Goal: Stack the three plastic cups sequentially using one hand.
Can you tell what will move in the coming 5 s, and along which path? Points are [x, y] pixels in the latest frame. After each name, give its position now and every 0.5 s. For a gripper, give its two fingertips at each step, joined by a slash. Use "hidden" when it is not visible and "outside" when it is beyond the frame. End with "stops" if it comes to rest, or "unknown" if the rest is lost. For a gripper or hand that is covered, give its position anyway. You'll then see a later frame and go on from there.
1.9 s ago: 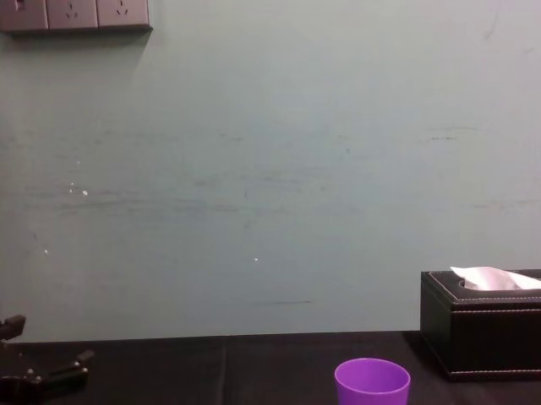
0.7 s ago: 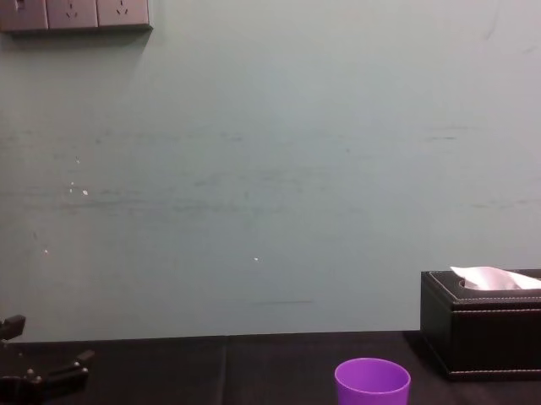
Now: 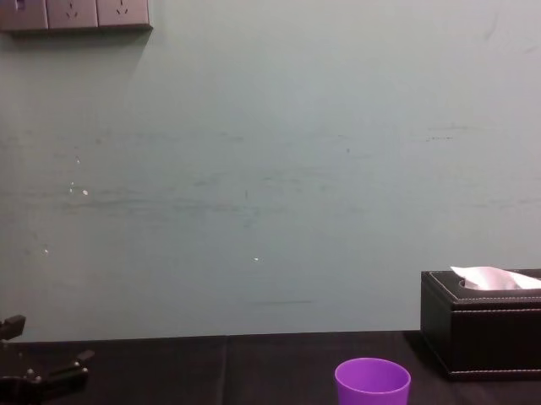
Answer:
blue plastic cup: hidden hidden hidden [520, 385] [504, 347] [456, 324] [404, 321] [386, 318] [379, 317] [377, 324] [376, 332]
right gripper: outside outside outside outside [475, 346]/[517, 318] [418, 317]/[462, 289] [366, 316]/[409, 287] [349, 313]/[391, 284] [342, 312]/[385, 284] [342, 319]/[384, 290] [340, 328]/[382, 299]

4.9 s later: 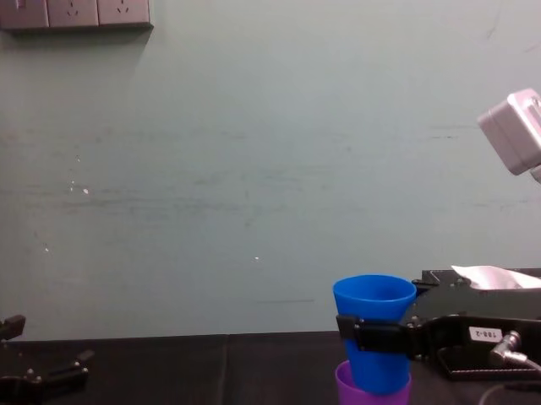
blue plastic cup: [376, 331] [377, 337] [377, 337] [373, 373] [370, 395] stops
right gripper: [340, 327]/[382, 298] [341, 335]/[383, 305] [341, 336]/[383, 306] [336, 341]/[384, 306] [334, 344]/[385, 305] [333, 338]/[386, 300] [363, 316]/[414, 278] [425, 362]/[470, 316] [463, 403]/[498, 374] outside outside

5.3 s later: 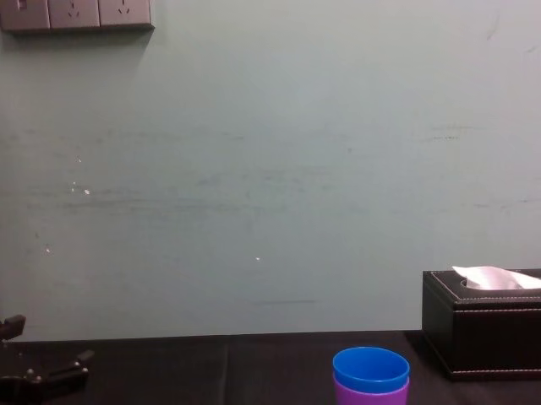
lime green plastic cup: hidden hidden hidden hidden hidden hidden [393, 392] [429, 346] [409, 327] [389, 309] [375, 300]
right gripper: outside outside outside outside outside outside outside [398, 354]/[441, 317] [379, 335]/[421, 302] [360, 317]/[402, 287] [347, 307]/[388, 279]

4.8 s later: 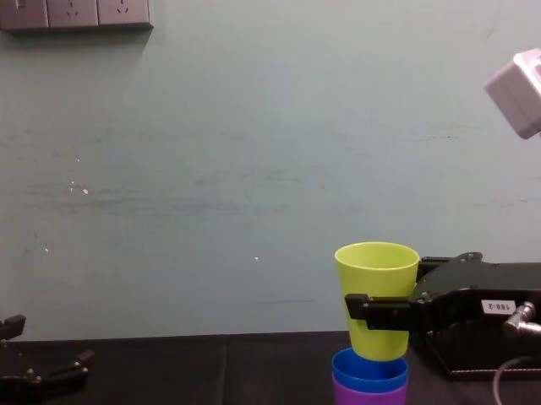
lime green plastic cup: [377, 298] [373, 302] [373, 308] [370, 316] [367, 324] [366, 331] [369, 358] [371, 385] stops
right gripper: [348, 305]/[390, 278] [344, 310]/[385, 281] [345, 316]/[385, 287] [342, 324]/[382, 294] [338, 333]/[378, 302] [337, 342]/[377, 310] [339, 338]/[384, 301] [340, 333]/[391, 293] [402, 338]/[449, 303] [465, 343]/[506, 313] [502, 346]/[539, 319]

